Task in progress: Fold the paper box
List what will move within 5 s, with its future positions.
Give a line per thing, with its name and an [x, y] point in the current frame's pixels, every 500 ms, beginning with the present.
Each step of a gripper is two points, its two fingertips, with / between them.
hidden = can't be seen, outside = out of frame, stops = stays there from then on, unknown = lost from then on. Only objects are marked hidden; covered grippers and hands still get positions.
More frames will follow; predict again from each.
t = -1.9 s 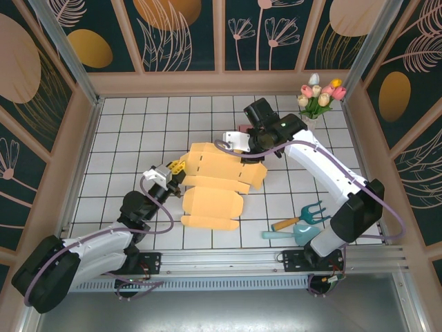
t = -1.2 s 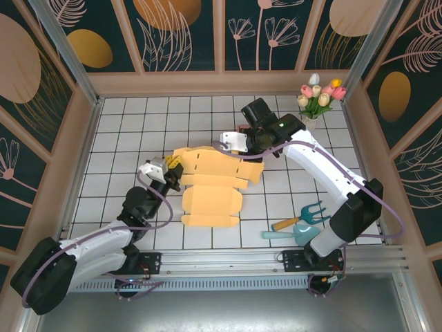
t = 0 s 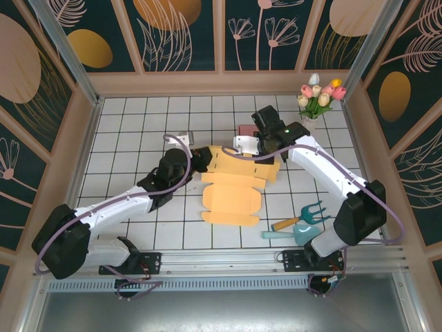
yellow paper box: [234, 181] [234, 179] [232, 179] [232, 181] [235, 179] [234, 176] [234, 175] [233, 176] [235, 172] [235, 177] [235, 179]
robot's left gripper: [206, 149]/[209, 148] [200, 143]/[203, 143] [223, 149]/[226, 149] [196, 165]/[206, 165] [196, 170]/[209, 169] [205, 168]/[213, 167] [213, 169]/[221, 167] [201, 169]/[213, 168] [172, 171]/[186, 170] [176, 175]/[189, 175] [184, 175]/[197, 177]
robot's right gripper: [256, 152]/[256, 151] [256, 151]/[256, 151] [253, 148]/[253, 148] [253, 153]/[253, 153] [255, 150]/[255, 150] [256, 148]/[256, 147] [255, 145]/[255, 144] [255, 146]/[255, 145] [255, 144]/[255, 144] [248, 149]/[248, 148] [245, 152]/[245, 152]

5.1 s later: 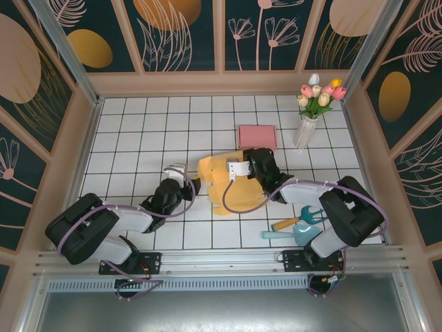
robot's left gripper: [184, 175]/[197, 177] [178, 174]/[190, 176] [180, 176]/[194, 179] [196, 174]/[207, 177] [204, 173]/[214, 176] [211, 173]/[220, 177] [211, 172]/[220, 175] [208, 165]/[219, 168] [202, 163]/[205, 163] [196, 162]/[203, 161] [194, 168]/[206, 169]
robot's right gripper: [245, 152]/[245, 152] [247, 153]/[247, 153] [247, 153]/[247, 152] [247, 153]/[247, 152] [247, 153]/[247, 153] [246, 154]/[246, 154] [245, 157]/[245, 157] [245, 158]/[245, 158] [239, 159]/[239, 159] stops

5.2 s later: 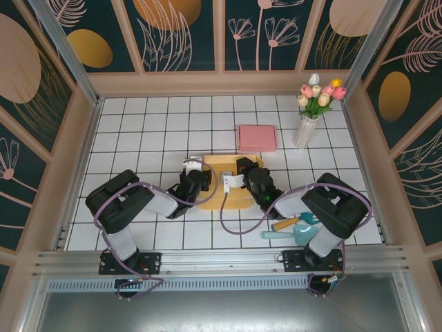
robot's left gripper: [194, 168]/[206, 169] [203, 159]/[205, 159] [197, 160]/[205, 159] [196, 161]/[210, 162] [193, 164]/[205, 166] [202, 162]/[210, 165] [204, 161]/[209, 163] [205, 154]/[205, 154] [202, 153]/[205, 153] [196, 155]/[206, 155] [199, 158]/[206, 159]

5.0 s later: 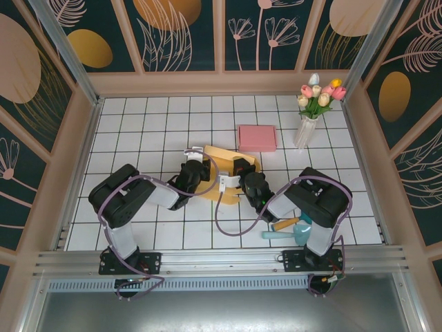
yellow paper box: [226, 174] [226, 172] [225, 169] [224, 169] [224, 169] [224, 168] [221, 167] [222, 166] [224, 165] stops
robot's right gripper: [236, 159]/[236, 159] [234, 162]/[235, 159] [237, 169]/[239, 163] [253, 149]/[263, 144] [240, 145]/[250, 145] [233, 150]/[243, 150] [229, 149]/[233, 149] [229, 151]/[235, 152] [241, 158]/[249, 159] [245, 151]/[253, 152] [243, 151]/[251, 151]

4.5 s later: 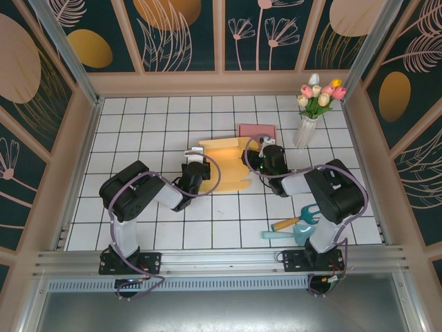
robot's left gripper: [201, 156]/[201, 156] [201, 156]/[202, 156] [202, 156]/[202, 156] [201, 155]/[201, 155] [201, 155]/[201, 155] [207, 157]/[207, 157] [211, 158]/[211, 158] stops
robot's right gripper: [245, 151]/[253, 152] [243, 151]/[251, 151] [236, 152]/[243, 151] [231, 154]/[237, 153] [232, 161]/[240, 160] [266, 159]/[276, 159] [270, 166]/[280, 167] [260, 166]/[270, 165] [255, 164]/[264, 162] [249, 165]/[256, 163] [249, 165]/[257, 162]

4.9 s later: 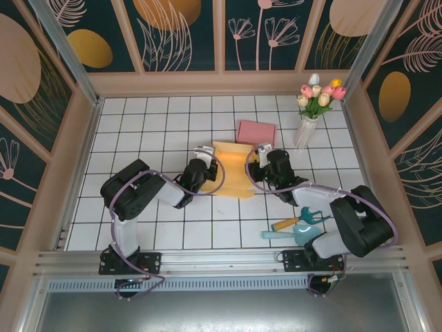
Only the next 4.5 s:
yellow paper box: [231, 169] [232, 170] [232, 170] [233, 170] [233, 170] [233, 169] [233, 167] [235, 164] stops
robot's right gripper: [247, 164]/[255, 161] [255, 163]/[265, 161] [261, 169]/[271, 163] [261, 172]/[269, 164] [257, 170]/[264, 161] [254, 165]/[260, 156] [247, 162]/[253, 154] [245, 148]/[253, 143] [253, 142]/[255, 142] [258, 148]/[259, 148]

